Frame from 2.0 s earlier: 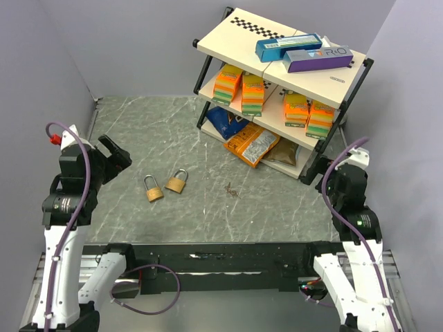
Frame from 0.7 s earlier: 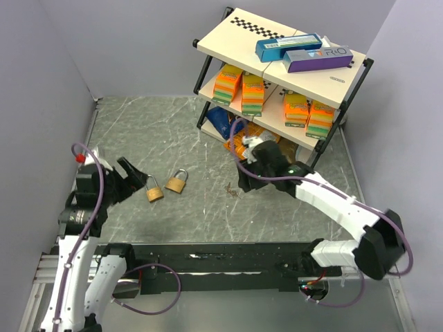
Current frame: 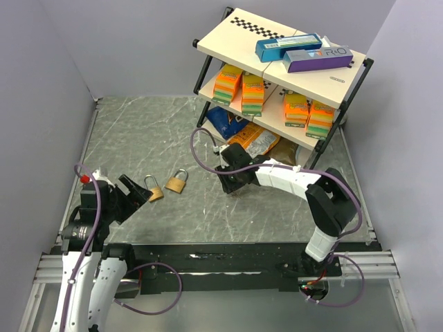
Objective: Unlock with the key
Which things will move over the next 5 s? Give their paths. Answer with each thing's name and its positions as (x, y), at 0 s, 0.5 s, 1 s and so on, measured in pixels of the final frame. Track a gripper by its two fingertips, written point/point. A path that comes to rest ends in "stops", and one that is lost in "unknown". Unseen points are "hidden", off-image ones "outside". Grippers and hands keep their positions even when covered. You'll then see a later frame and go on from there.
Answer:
small keys on a ring: hidden hidden (226, 189) (214, 189) (230, 173) (233, 168) (234, 165) (234, 166) (237, 184) (235, 204) (234, 211)
robot's left gripper: (135, 207)/(151, 192) (137, 209)/(153, 194) (140, 207)/(154, 193) (156, 182)/(166, 173) (202, 175)/(214, 171) (231, 168)/(238, 172) (241, 174)/(243, 176) (237, 176)/(238, 176) (236, 183)/(236, 183) (231, 208)/(231, 208) (228, 215)/(228, 215)
robot's right gripper: (224, 191)/(231, 187) (223, 191)/(227, 189) (223, 187)/(223, 187) (215, 183)/(215, 183) (234, 167)/(234, 167) (234, 167)/(234, 167) (235, 163)/(235, 163) (237, 162)/(237, 162) (239, 166)/(242, 166) (237, 189)/(240, 186) (232, 202)/(233, 200)

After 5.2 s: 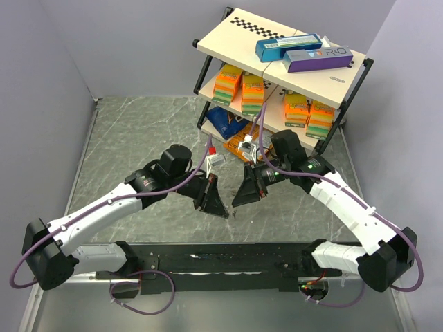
small keys on a ring: (233, 214) (234, 211) (232, 205) (229, 180) (227, 171) (227, 173) (228, 175) (230, 174) (230, 187) (231, 203) (231, 202)
robot's left gripper: (228, 215)/(228, 215) (230, 213)/(230, 213) (227, 199)/(234, 205) (218, 174)/(224, 175) (224, 172)/(227, 171) (222, 166)/(225, 165) (227, 168)/(229, 168) (227, 167)/(227, 167) (228, 181)/(228, 181) (229, 195)/(229, 195) (230, 196)/(230, 196)
robot's right gripper: (232, 204)/(232, 202) (232, 205)/(232, 204) (233, 202)/(233, 202) (230, 171)/(230, 171) (230, 163)/(230, 163) (230, 165)/(230, 165) (230, 168)/(230, 168) (230, 169)/(230, 169) (235, 182)/(239, 178) (233, 200)/(233, 197) (231, 200)/(231, 198)

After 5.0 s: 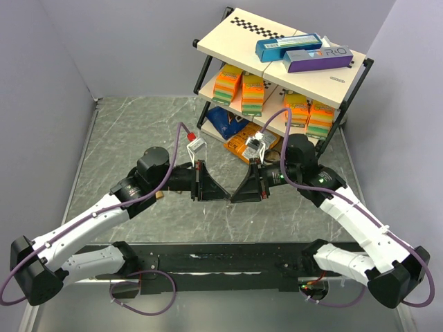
brass padlock: (154, 190) (154, 190) (154, 190) (154, 190) (154, 190) (154, 190) (154, 190) (154, 190) (154, 190) (157, 194) (167, 199)
small keys on a ring: (230, 202) (231, 203) (227, 194) (244, 178) (248, 173) (251, 176) (251, 176) (251, 176) (250, 175) (235, 179) (214, 194)
robot's left gripper: (230, 196)/(230, 196) (232, 196)/(232, 196) (222, 178)/(230, 182) (180, 163)/(197, 156) (154, 187)/(175, 175) (144, 196)/(165, 186) (145, 200)/(166, 190) (146, 200)/(163, 193) (148, 195)/(161, 190) (151, 202)/(163, 194) (162, 205)/(171, 194)
robot's right gripper: (231, 200)/(231, 198) (230, 201)/(230, 201) (229, 196)/(229, 196) (245, 181)/(245, 181) (249, 173)/(249, 173) (251, 173)/(251, 173) (251, 172)/(251, 172) (251, 172)/(251, 172) (251, 173)/(251, 173) (240, 181)/(240, 181) (216, 197)/(216, 197)

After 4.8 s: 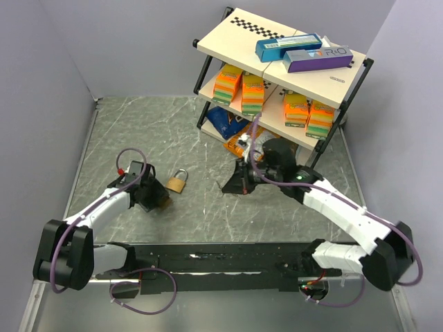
brass padlock: (161, 198) (174, 200) (182, 200) (186, 201) stops
small keys on a ring: (220, 187) (206, 203) (201, 214) (199, 216) (200, 216) (203, 216) stops
robot's left gripper: (157, 204)/(167, 194) (172, 204)/(182, 195) (180, 205)/(189, 195) (184, 205)/(193, 195) (185, 206)/(194, 196) stops
robot's right gripper: (222, 190)/(222, 190) (208, 203)/(208, 203) (200, 215)/(200, 215) (200, 217)/(200, 217) (200, 214)/(200, 214) (202, 213)/(202, 213) (202, 213)/(202, 213) stops

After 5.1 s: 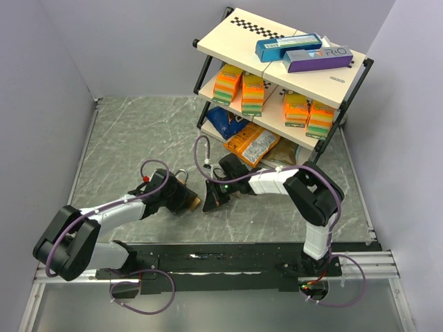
brass padlock: (190, 201) (193, 201) (198, 199) (198, 193) (193, 187) (193, 185) (199, 180) (204, 180) (204, 180) hidden hidden
small keys on a ring: (204, 212) (206, 212) (208, 212) (209, 206) (210, 206) (220, 194) (229, 186) (231, 191) (227, 188) stops
robot's left gripper: (188, 206)/(196, 195) (192, 206)/(199, 195) (197, 204)/(205, 194) (196, 200)/(205, 190) (186, 195)/(197, 187) (189, 189)/(201, 183) (194, 183)/(208, 177) (196, 175)/(217, 166) (219, 174)/(230, 171) (231, 181)/(234, 180) (228, 180)/(230, 180)
robot's right gripper: (204, 210)/(204, 210) (207, 210)/(207, 210) (209, 212)/(209, 212) (210, 208)/(210, 208) (210, 205)/(210, 205) (219, 194)/(219, 194) (231, 188)/(231, 188) (233, 187)/(233, 187) (229, 189)/(229, 189) stops

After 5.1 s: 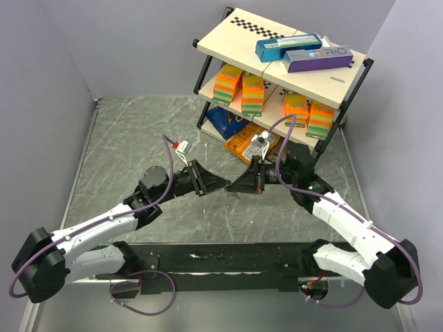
small keys on a ring: (228, 192) (229, 193) (229, 196) (228, 196) (229, 192) (238, 182) stops
robot's left gripper: (230, 182)/(231, 181) (230, 181)/(230, 181) (231, 182)/(231, 182) (231, 182)/(231, 182) (231, 181)/(231, 181) (211, 182)/(226, 172) (195, 197)/(215, 186) (196, 184)/(217, 177) (192, 183)/(213, 180) (194, 182)/(210, 183) (199, 184)/(210, 184)
robot's right gripper: (227, 188)/(227, 188) (228, 190)/(228, 188) (228, 189)/(229, 188) (226, 191)/(227, 191) (226, 190)/(226, 190) (239, 183)/(239, 183) stops

